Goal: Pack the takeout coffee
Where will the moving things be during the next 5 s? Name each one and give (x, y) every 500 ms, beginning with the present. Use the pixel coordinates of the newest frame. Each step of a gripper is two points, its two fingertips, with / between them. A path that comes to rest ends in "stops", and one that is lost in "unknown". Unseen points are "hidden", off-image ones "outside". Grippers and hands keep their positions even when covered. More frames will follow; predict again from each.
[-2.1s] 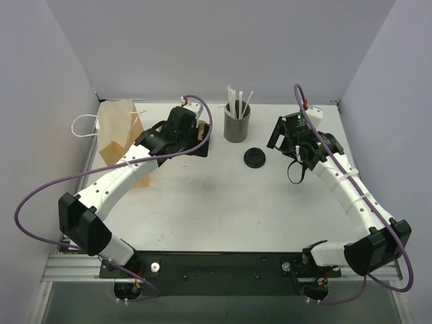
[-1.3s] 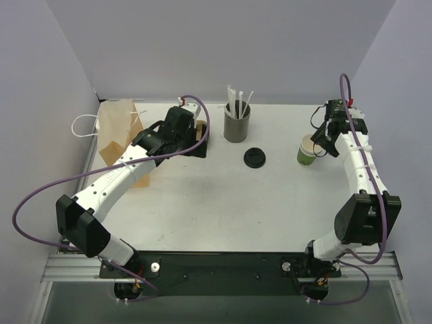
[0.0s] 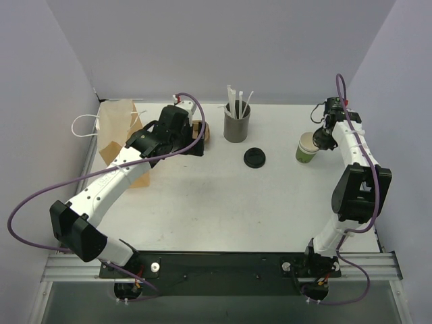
green paper cup: (306, 149) (310, 147) (301, 149) (286, 141) (282, 138) (278, 141) (271, 137) (257, 137) (242, 138) (234, 138) (231, 138)
green paper cup: (308, 146) (311, 143) (302, 146) (288, 137) (282, 134) (279, 137) (272, 133) (257, 133) (242, 133) (234, 133) (232, 133)
robot's left gripper: (179, 144)/(203, 148) (179, 144)/(203, 148) (179, 144)/(203, 147) (178, 145)/(202, 148) (179, 145)/(202, 149) (179, 145)/(202, 149) (180, 146)/(203, 149) (203, 150)/(222, 156) (221, 135)/(237, 150) (221, 130)/(238, 147) (220, 128)/(235, 142)
robot's right gripper: (320, 147)/(320, 147) (323, 142)/(323, 142) (313, 145)/(313, 145) (296, 138)/(296, 138) (291, 137)/(291, 137) (289, 136)/(289, 136) (292, 125)/(292, 125) (269, 124)/(269, 124) (249, 130)/(249, 130) (243, 129)/(243, 129) (240, 131)/(240, 131)

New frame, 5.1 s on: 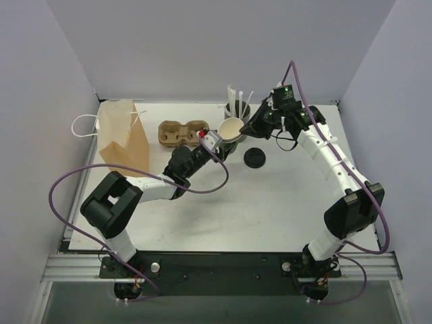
green paper cup: (231, 138) (229, 139) (227, 142) (224, 146) (226, 143) (231, 145) (230, 155) (227, 166) (224, 170) (221, 174) (220, 175)
green paper cup: (232, 133) (230, 129) (227, 125) (225, 121) (252, 119) (281, 128) (284, 129) (279, 125) hidden hidden (279, 125)
robot's left gripper: (223, 130)/(235, 141) (222, 128)/(236, 139) (220, 126)/(238, 139) (212, 131)/(231, 143) (213, 136)/(231, 147) (224, 132)/(242, 143) (220, 148)/(238, 159) (218, 157)/(235, 167) (213, 163)/(231, 174) (211, 163)/(229, 175) (204, 174)/(223, 183)
robot's right gripper: (240, 131)/(240, 131) (241, 128)/(241, 128) (239, 127)/(239, 127) (235, 125)/(235, 125) (252, 109)/(252, 109) (296, 135)/(296, 135) (292, 137)/(292, 137) (293, 126)/(297, 132) (278, 129)/(285, 137) (259, 135)/(273, 144) (242, 147)/(259, 152)

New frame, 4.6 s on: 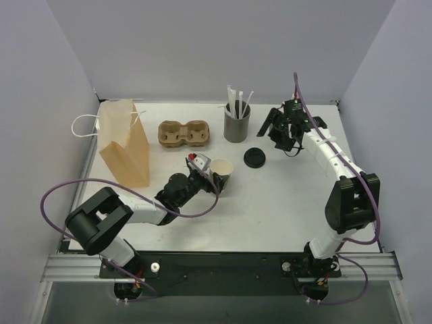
robot's left gripper: (210, 164)/(228, 175) (204, 173)/(222, 182) (183, 145)/(206, 144) (167, 162)/(188, 158) (168, 164)/(190, 159) (170, 164)/(191, 160) (171, 166)/(193, 162) stops
robot's right gripper: (258, 135)/(273, 145) (241, 148)/(258, 153) (246, 144)/(265, 149) (247, 149)/(267, 152) (246, 156)/(265, 157) (247, 155)/(264, 156) (244, 156)/(262, 156) (245, 157)/(263, 156) (249, 157)/(267, 158) (249, 157)/(268, 158) (253, 155)/(272, 157)

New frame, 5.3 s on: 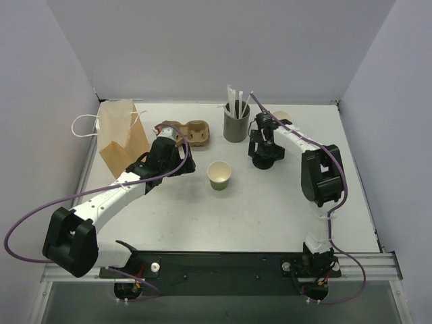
black cup lid: (263, 159) (264, 159) (265, 157) (265, 156) (264, 159) (263, 160) (264, 160) (265, 159) (265, 159) (266, 159) (246, 155)
robot's right gripper: (254, 157)/(272, 159) (255, 158)/(271, 160) (258, 152)/(274, 154) (257, 153)/(272, 157) (255, 154)/(272, 158) (254, 154)/(272, 158) (255, 158)/(273, 160) (257, 156)/(272, 159) (257, 152)/(273, 154) (258, 157)/(274, 160) (240, 149)/(257, 150)

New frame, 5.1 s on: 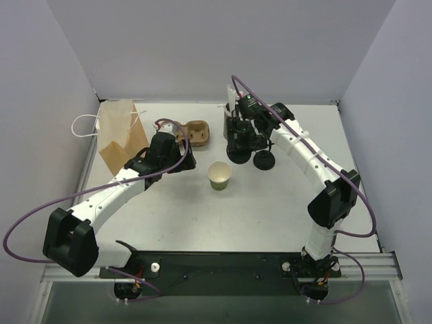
black cup lid: (239, 153) (223, 166) (221, 171) stops
robot's left gripper: (173, 165)/(195, 161) (150, 169)/(173, 162) (147, 168)/(170, 161) (148, 168)/(171, 161) (150, 168)/(173, 161) (151, 168)/(174, 161) (153, 170)/(176, 164) (159, 169)/(181, 163) (175, 172)/(193, 169) (193, 167)/(207, 166) (197, 168)/(209, 167)
robot's right gripper: (230, 150)/(247, 149) (212, 169)/(229, 165) (212, 169)/(228, 165) (211, 172)/(227, 167) (210, 172)/(226, 167) (209, 173)/(226, 167) (207, 173)/(227, 166) (204, 170)/(225, 164) (220, 164)/(240, 161) (223, 165)/(232, 165) (224, 165)/(228, 165)

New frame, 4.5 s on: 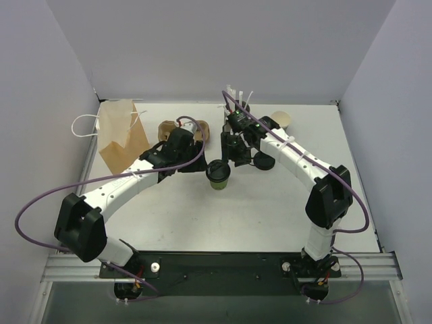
robot's left gripper: (193, 166)/(207, 166) (197, 167)/(209, 167) (198, 168)/(210, 167) (201, 167)/(211, 167) (202, 167)/(210, 167) (206, 165)/(212, 165) (208, 166)/(212, 166) (208, 166)/(211, 166) (207, 164)/(211, 164) (208, 159)/(212, 159) (208, 160)/(213, 160)
robot's right gripper: (223, 165)/(232, 165) (224, 165)/(228, 165) (225, 168)/(228, 168) (226, 170)/(228, 170) (226, 169)/(228, 169) (226, 169)/(228, 169) (226, 169)/(228, 169) stops

